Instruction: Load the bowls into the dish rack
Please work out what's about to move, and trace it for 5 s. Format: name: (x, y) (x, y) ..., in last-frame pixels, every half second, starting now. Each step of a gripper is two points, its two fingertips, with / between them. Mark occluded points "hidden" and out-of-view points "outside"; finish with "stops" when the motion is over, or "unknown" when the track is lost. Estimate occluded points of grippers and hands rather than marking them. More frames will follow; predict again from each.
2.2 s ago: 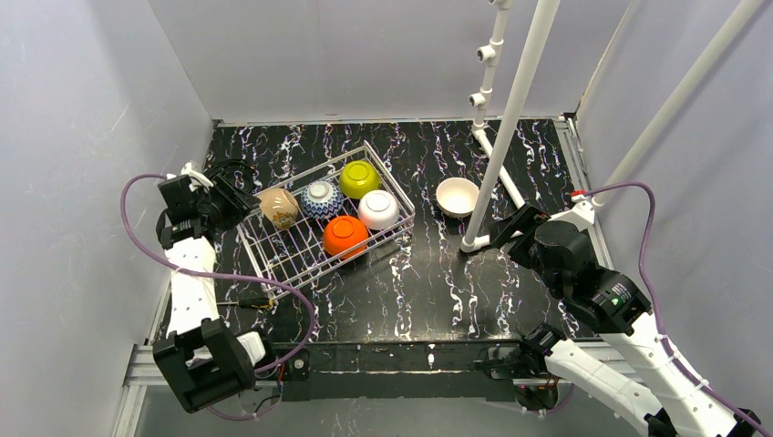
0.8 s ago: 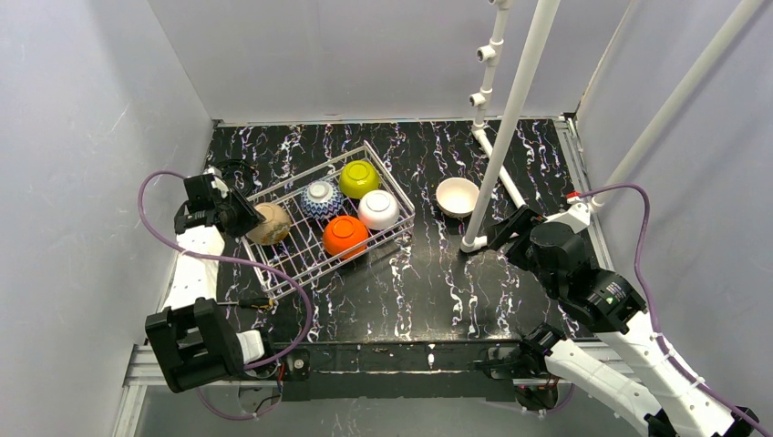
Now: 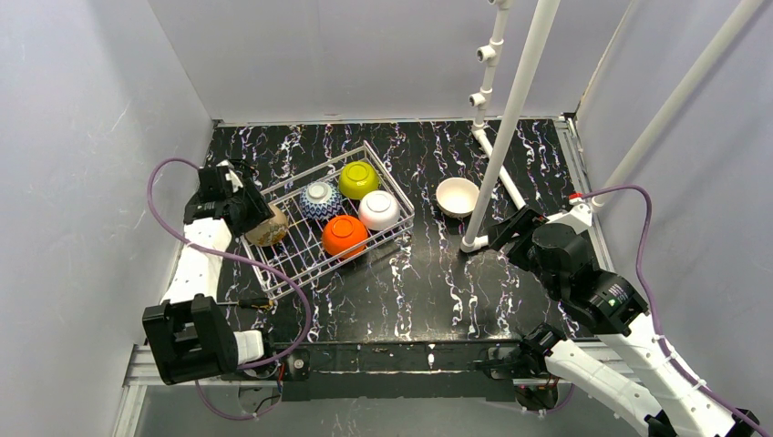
tan bowl with white interior: (458, 197) (458, 197) (458, 197) (458, 197) (458, 197) (458, 197) (458, 194) (459, 192) (460, 186) (460, 172) (455, 172)
robot's left gripper: (255, 224)/(271, 214) (245, 222)/(269, 208) (257, 219)/(278, 207) (237, 209)/(269, 193) (234, 199)/(269, 183) (243, 194)/(277, 180) (271, 196)/(300, 183) (295, 192)/(324, 185) (348, 190)/(376, 199) (414, 161)/(430, 194) (448, 180)/(445, 204)
robot's right gripper: (490, 227)/(516, 242) (487, 229)/(514, 244) (487, 231)/(513, 246) (497, 242)/(524, 257) (496, 230)/(525, 247) (521, 215)/(549, 235) (478, 210)/(494, 222) (475, 199)/(485, 208) (478, 199)/(478, 199) (475, 173)/(475, 173) (470, 179)/(470, 179)

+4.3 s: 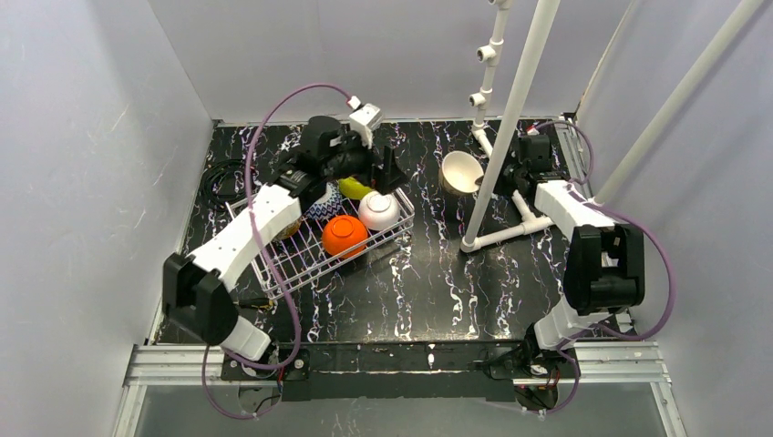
tan bowl with white interior: (461, 173) (457, 172) (453, 171) (454, 172) (455, 172) (452, 173) (441, 181) (411, 163) (360, 188) (326, 221) (313, 225)
robot's left gripper: (385, 162)/(410, 179) (442, 164)/(443, 201) (451, 190)/(447, 202) (450, 190)/(446, 200) (449, 191)/(445, 199) (442, 199)/(440, 202) (437, 210)/(436, 213) (420, 194)/(420, 197) (388, 186)/(390, 188) (338, 220)/(340, 218) (322, 201)/(323, 199)
robot's right gripper: (479, 182)/(479, 182) (469, 177)/(469, 177) (471, 179)/(471, 179) (473, 179)/(473, 179) (474, 178)/(474, 178) (467, 174)/(476, 178) (472, 141)/(492, 153) (495, 152)/(515, 168) (490, 196)/(510, 212) (490, 207)/(510, 223) (491, 207)/(511, 223)

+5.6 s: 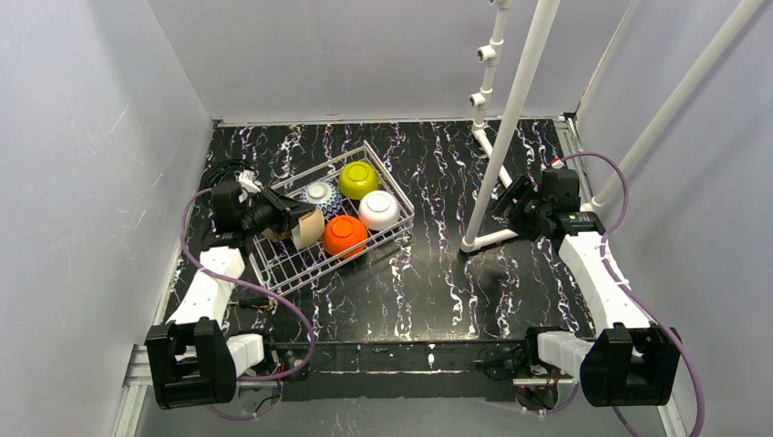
robot's left gripper: (313, 208)/(314, 205) (315, 213)/(315, 211) (313, 215)/(313, 213) (311, 224)/(311, 221) (305, 228)/(305, 224) (295, 230)/(296, 228) (302, 229)/(302, 226) (306, 224)/(306, 221) (308, 223)/(308, 221) (307, 227)/(307, 225) (298, 231)/(298, 229)

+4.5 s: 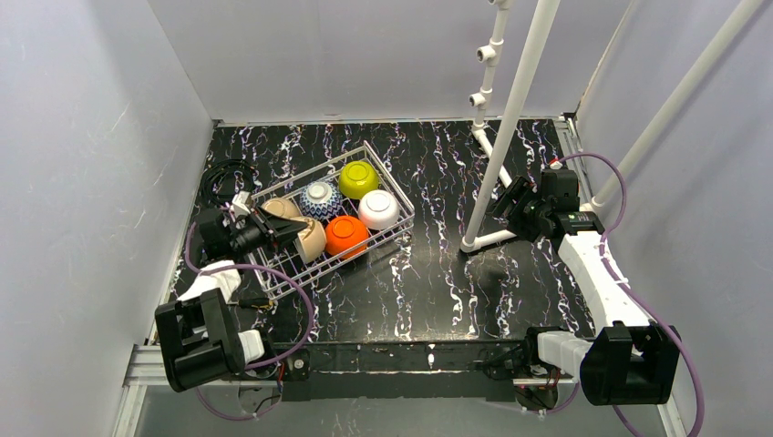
brown floral bowl: (279, 218) (278, 219) (277, 220) (273, 221) (269, 223) (265, 224) stops
tan bowl with white interior: (308, 239) (305, 242) (303, 244) (299, 246) (296, 248) (292, 249) (288, 253) (284, 257) (281, 260) (276, 266) (272, 271)
wire dish rack: (321, 220) (320, 220) (319, 221) (316, 222) (312, 224) (308, 225) stops
blue patterned bowl: (320, 199) (319, 200) (318, 200) (315, 202) (311, 203) (307, 205) stops
lime green bowl: (359, 180) (358, 180) (357, 181) (353, 182) (349, 183) (345, 184) stops
orange bowl: (345, 237) (344, 237) (343, 238) (340, 239) (336, 241) (332, 242) (331, 243) stops
white bowl: (378, 210) (377, 211) (376, 211) (372, 212) (368, 213) (365, 215) stops
robot's left gripper: (307, 227)/(307, 225) (298, 231)/(298, 229) (299, 242)/(299, 236) (297, 242)/(297, 235) (286, 239)/(286, 235) (286, 240)/(286, 236) (276, 244)/(277, 239) (262, 249)/(264, 242) (256, 248)/(262, 234) (246, 254)/(254, 236) (248, 260)/(259, 241)
robot's right gripper: (488, 210)/(508, 226) (488, 210)/(509, 226) (488, 211)/(509, 226) (488, 212)/(509, 226) (487, 214)/(508, 228) (486, 237)/(507, 249) (482, 238)/(505, 248) (476, 233)/(499, 242) stops

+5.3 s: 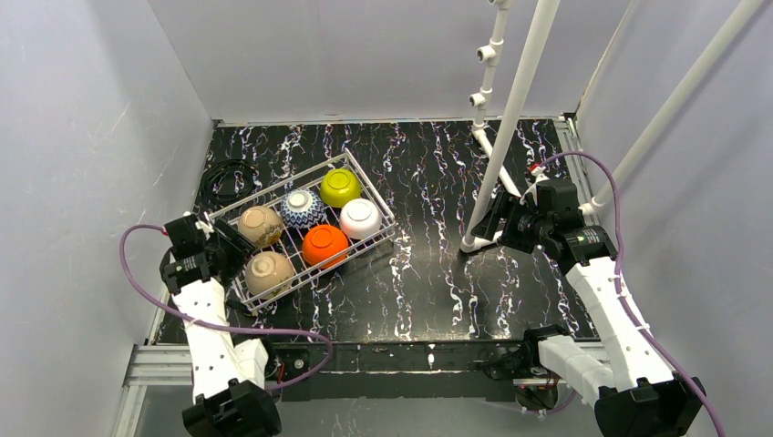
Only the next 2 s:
robot's left gripper: (242, 266)/(257, 247) (249, 273)/(265, 255) (242, 263)/(260, 244) (236, 198)/(269, 176) (219, 184)/(260, 174)
robot's right gripper: (473, 230)/(498, 238) (474, 237)/(499, 245) (477, 238)/(502, 246) (503, 205)/(540, 214) (581, 164)/(626, 184)

